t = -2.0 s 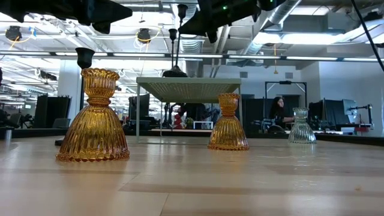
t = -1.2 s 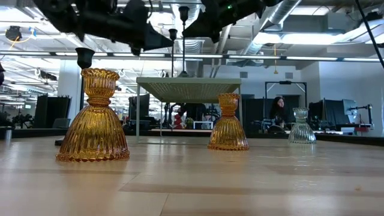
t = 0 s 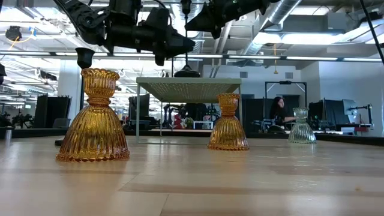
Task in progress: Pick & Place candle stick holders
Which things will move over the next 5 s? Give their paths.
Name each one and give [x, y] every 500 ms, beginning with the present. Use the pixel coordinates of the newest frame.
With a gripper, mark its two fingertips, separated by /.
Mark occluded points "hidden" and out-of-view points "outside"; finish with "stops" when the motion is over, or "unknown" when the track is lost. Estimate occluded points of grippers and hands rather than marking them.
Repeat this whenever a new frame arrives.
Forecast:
black metal candlestick: [187, 38] [185, 42] [182, 48] [173, 50] [171, 53] [172, 54] stops
robot's left gripper: [193, 49]/[194, 45] [193, 48]/[193, 48] [189, 55]/[189, 55] [174, 57]/[174, 57] [177, 63]/[177, 63] [177, 61]/[178, 61] [177, 62]/[178, 61] [180, 69]/[180, 69] [179, 69]/[181, 68] [179, 71]/[180, 70] [172, 61]/[175, 58]
robot's right gripper: [186, 28]/[186, 28] [188, 28]/[188, 29] [217, 24]/[217, 25] [234, 22]/[234, 22] [234, 20]/[234, 20] [234, 20]/[234, 20] [234, 20]/[234, 20] [234, 20]/[234, 20] stops

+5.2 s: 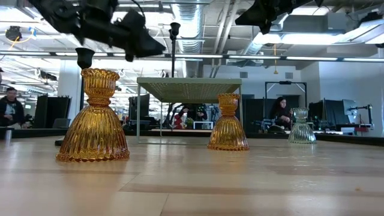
robot's left gripper: [162, 53]/[165, 50] [130, 52]/[130, 51] [107, 78]/[107, 78] [121, 61]/[121, 61] [110, 27]/[110, 27] [76, 40]/[76, 39] [38, 52]/[38, 52] [30, 50]/[30, 50] [44, 89]/[44, 89] [63, 93]/[62, 94] [82, 92]/[85, 95]

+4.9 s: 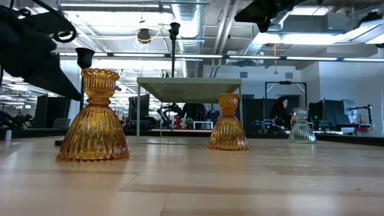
black metal candlestick: [82, 98] [82, 98] [101, 78] [124, 54] [147, 30] [157, 32] [164, 40] [171, 48] stops
robot's left gripper: [77, 95]/[78, 98] [89, 92]/[95, 94] [84, 99]/[84, 99] [107, 40]/[107, 40] [151, 21]/[151, 20] [170, 49]/[170, 48] [176, 51]/[176, 51] [177, 55]/[177, 55] [172, 52]/[174, 49] [152, 28]/[154, 22] [141, 16]/[141, 15]
robot's right gripper: [235, 19]/[235, 19] [236, 22]/[236, 22] [237, 23]/[237, 23] [237, 24]/[237, 24] [237, 24]/[237, 24] [237, 24]/[237, 24] [238, 25]/[238, 25] [238, 25]/[238, 25] [238, 26]/[238, 26] [240, 29]/[240, 29] [243, 31]/[243, 31]

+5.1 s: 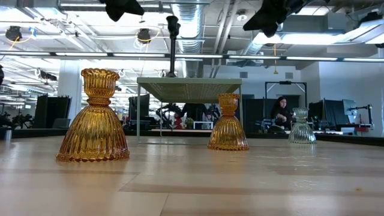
robot's left gripper: [142, 14]/[142, 14] [139, 6]/[139, 6] [132, 31]/[132, 31] [132, 32]/[132, 32] [132, 31]/[132, 30] stops
robot's right gripper: [244, 29]/[244, 29] [263, 48]/[263, 48] [273, 61]/[273, 61] [273, 62]/[273, 62] [265, 100]/[265, 100] [248, 118]/[248, 118] [251, 104]/[251, 104] [246, 102]/[248, 106] [222, 117]/[234, 125] [212, 107]/[224, 116] [218, 106]/[222, 111]

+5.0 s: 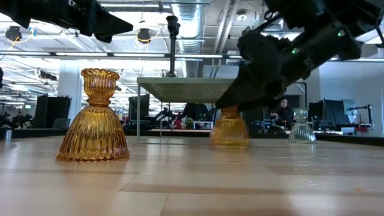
amber glass candle holder: [230, 119] [221, 98] [216, 38] [214, 34] [209, 60] [207, 76] [206, 84] stops
robot's right gripper: [218, 107]/[223, 112] [205, 82]/[209, 90] [200, 16]/[203, 25] [206, 23]/[209, 28] [200, 53]/[203, 57] [199, 68]/[202, 70] [200, 78]/[203, 80] [200, 77]/[204, 80] [199, 72]/[205, 75] [222, 42]/[227, 48] [268, 52]/[271, 56]

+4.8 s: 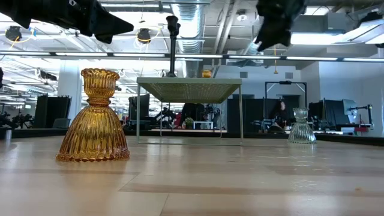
robot's right gripper: [254, 44]/[257, 51] [283, 69]/[287, 71] [313, 91]/[318, 92] [317, 93]/[323, 95] [322, 119]/[329, 119] [303, 124]/[320, 122] [293, 122]/[317, 122] [280, 121]/[302, 121] [286, 123]/[300, 123] [291, 123]/[299, 123] [281, 107]/[288, 108]

